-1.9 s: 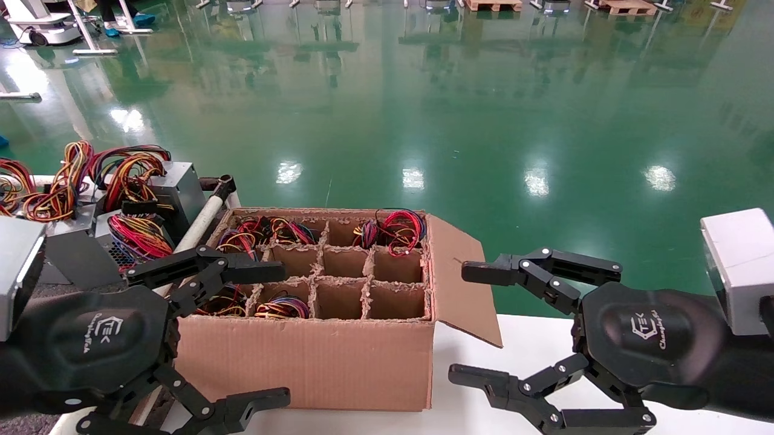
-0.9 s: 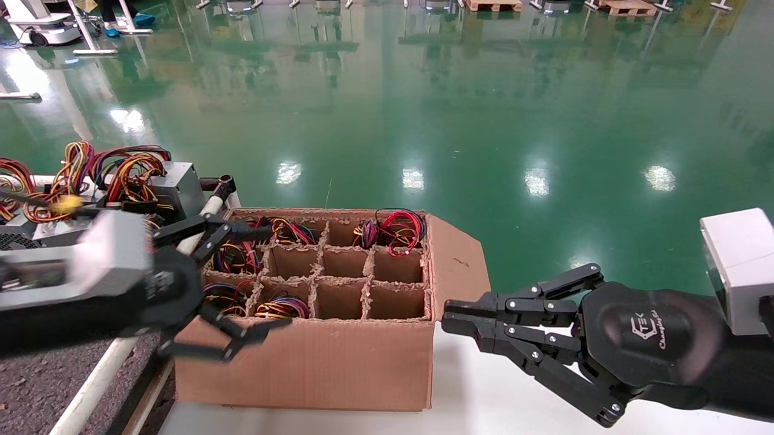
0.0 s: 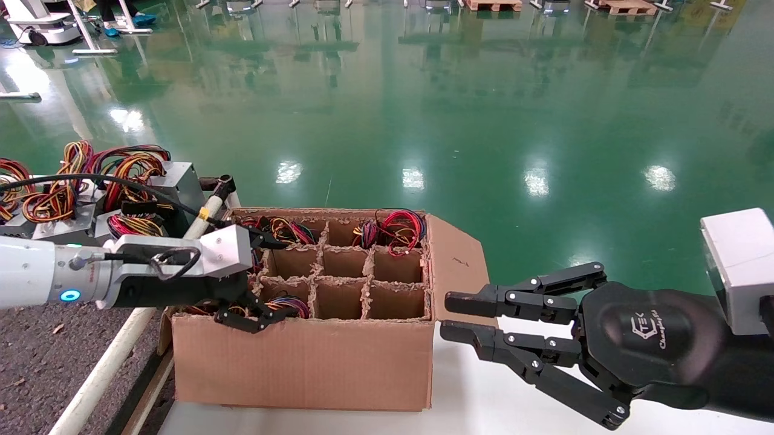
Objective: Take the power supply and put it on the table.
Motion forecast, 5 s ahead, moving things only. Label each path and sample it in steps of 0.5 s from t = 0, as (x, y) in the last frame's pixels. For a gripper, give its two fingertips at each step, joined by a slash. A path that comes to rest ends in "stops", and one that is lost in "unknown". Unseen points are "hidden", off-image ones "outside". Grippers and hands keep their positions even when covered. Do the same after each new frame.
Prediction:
grey power supply with coloured cables: (285, 336) (285, 336) (285, 336) (285, 334) (283, 317) (270, 257) (206, 187) (149, 198) (95, 229) (42, 260) (60, 268)
robot's left gripper: (309, 294)/(302, 244) (302, 291)/(295, 247) (299, 284)/(294, 257) (300, 279)/(297, 269) (298, 242)/(297, 239) (261, 139)/(260, 137) (168, 45)/(166, 42) (45, 8)/(42, 5) outside outside outside
robot's right gripper: (481, 309)/(482, 297) (484, 326)/(487, 283) (493, 347)/(497, 269) (499, 356)/(503, 263) stops

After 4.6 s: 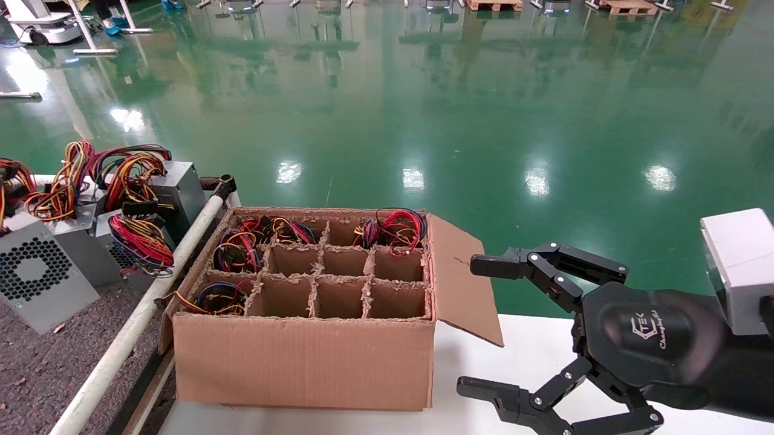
grey power supply with coloured cables: (31, 266) (68, 269) (97, 272) (100, 277) (101, 277) (101, 277) (103, 280) (105, 286) (106, 292) stops
robot's left gripper: outside (12, 157)/(9, 154) (68, 161)/(65, 158) (89, 175)/(87, 173) (91, 180)/(86, 173) (95, 190)/(78, 167) (92, 220)/(66, 175) (97, 171)/(56, 120) outside outside outside

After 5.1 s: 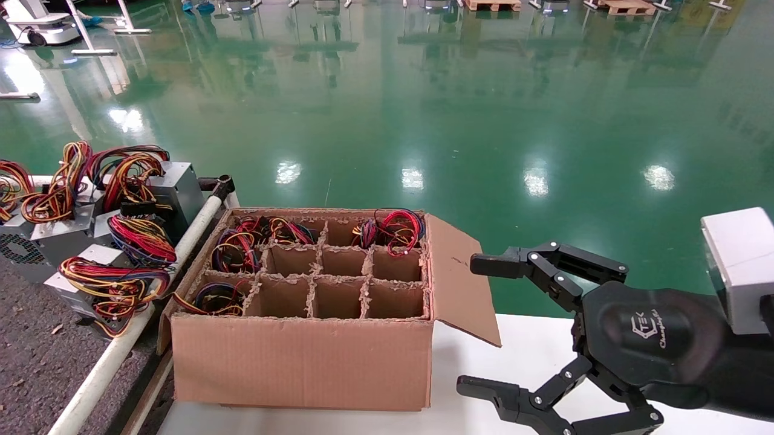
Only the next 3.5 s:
robot's left gripper: outside outside outside (247, 108)/(208, 56) (290, 320)/(282, 233) (291, 392)/(292, 286) (291, 370)/(289, 270) (291, 363)/(288, 266)

